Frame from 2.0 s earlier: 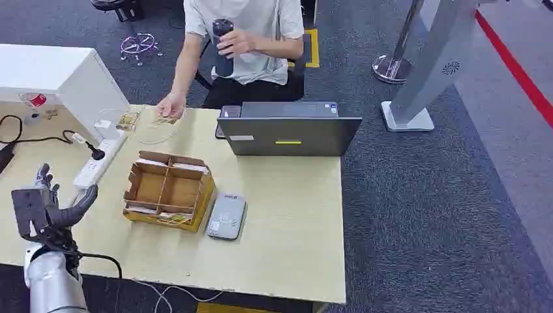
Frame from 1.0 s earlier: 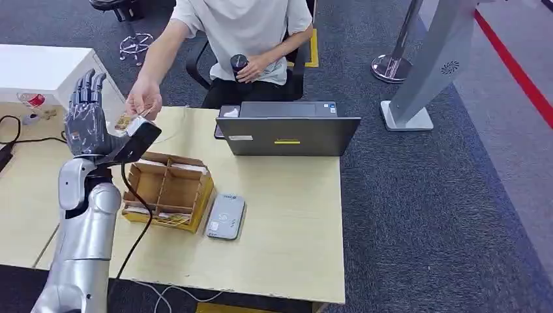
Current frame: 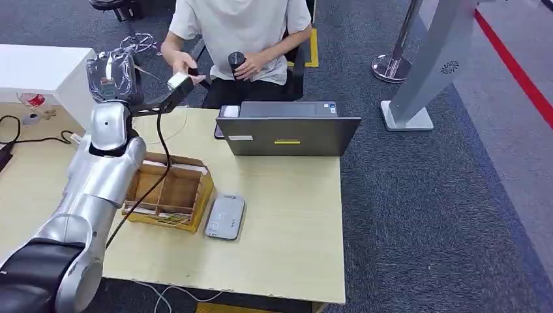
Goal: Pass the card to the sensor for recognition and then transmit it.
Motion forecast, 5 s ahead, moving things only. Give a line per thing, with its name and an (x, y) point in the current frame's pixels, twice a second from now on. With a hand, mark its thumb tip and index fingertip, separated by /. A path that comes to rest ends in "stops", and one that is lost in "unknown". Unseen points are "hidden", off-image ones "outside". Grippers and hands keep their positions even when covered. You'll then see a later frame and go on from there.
yellow card: (145, 73) (213, 131) hidden hidden hidden hidden (235, 158) (204, 112) hidden hidden (200, 131)
black bottle: (239, 73) (201, 62) hidden hidden hidden hidden hidden hidden hidden hidden hidden
robot hand: (138, 73)/(135, 54) (206, 138)/(210, 118) (222, 173)/(225, 156) (234, 202)/(237, 188) (231, 206)/(233, 193) (229, 201)/(230, 187) (227, 170)/(229, 151) (196, 117)/(196, 95) (193, 111)/(188, 71) (213, 148)/(208, 97) (215, 222)/(207, 171)
human hand on the left: (195, 66)/(204, 78) (204, 48)/(194, 62) outside outside outside outside (203, 108)/(212, 116) (192, 92)/(198, 99) (191, 101)/(190, 108) (192, 107)/(189, 113) (208, 109)/(217, 116)
human hand on the right: (245, 56)/(234, 71) (202, 53)/(192, 61) (225, 76)/(226, 84) (244, 95)/(253, 103) (245, 95)/(254, 103) (249, 95)/(257, 102) (252, 96)/(252, 103) (255, 96)/(252, 103) (253, 96)/(250, 102) (245, 94)/(239, 101) (244, 93)/(237, 99)

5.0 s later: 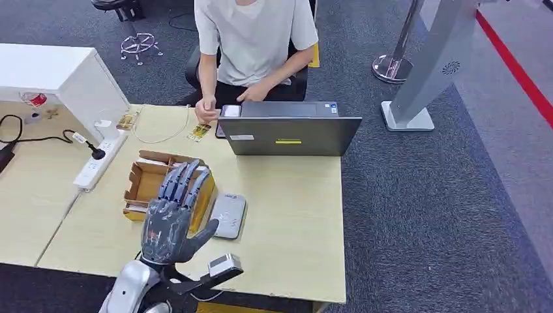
robot hand: (215, 222)/(207, 171) (213, 247)/(209, 198) (191, 232)/(185, 182) (187, 228)/(180, 178) (183, 224)/(176, 175) (179, 220)/(171, 171) (174, 222)/(165, 175) (170, 225)/(159, 178) (166, 225)/(154, 179) (166, 220)/(159, 192) (169, 217)/(167, 202)

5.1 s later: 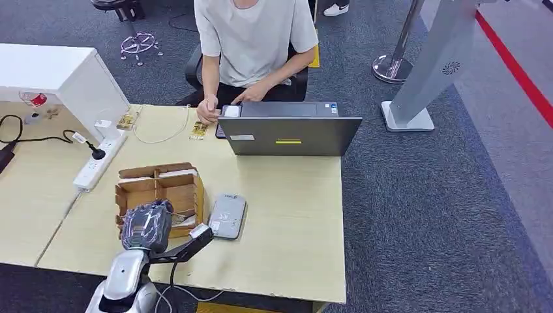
cardboard box with dividers: (160, 201) (148, 206) (144, 208) (146, 206) (151, 200) (160, 195) (164, 192) stops
robot hand: (170, 217)/(168, 204) (167, 214)/(166, 196) (168, 214)/(161, 177) (171, 233)/(164, 187) (167, 241)/(162, 194) (158, 234)/(148, 186) (156, 228)/(145, 181) (157, 223)/(146, 177) (159, 216)/(147, 170) (160, 215)/(149, 171) (161, 215)/(156, 183)
human hand on the left: (212, 109)/(219, 115) (191, 117)/(193, 125) (165, 157)/(151, 167) (162, 163)/(147, 171) (174, 157)/(158, 164) (187, 154)/(170, 160) (191, 155)/(175, 159) stops

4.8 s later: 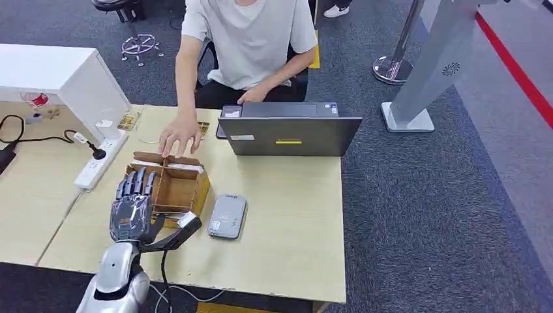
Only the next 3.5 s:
yellow card: (169, 215) (170, 208) (168, 207) (168, 188) (132, 92) hidden hidden hidden
robot hand: (162, 216)/(153, 173) (161, 213)/(160, 199) (159, 210)/(159, 197) (157, 191)/(157, 178) (125, 97)/(120, 80) (124, 129)/(111, 102) (123, 161)/(101, 125) (122, 180)/(96, 139)
human hand on the left: (192, 153)/(177, 157) (192, 153)/(177, 157) (191, 154)/(176, 158) (192, 155)/(178, 158) (179, 128)/(163, 150) (190, 120)/(183, 137) (202, 113)/(202, 125) (209, 108)/(213, 117)

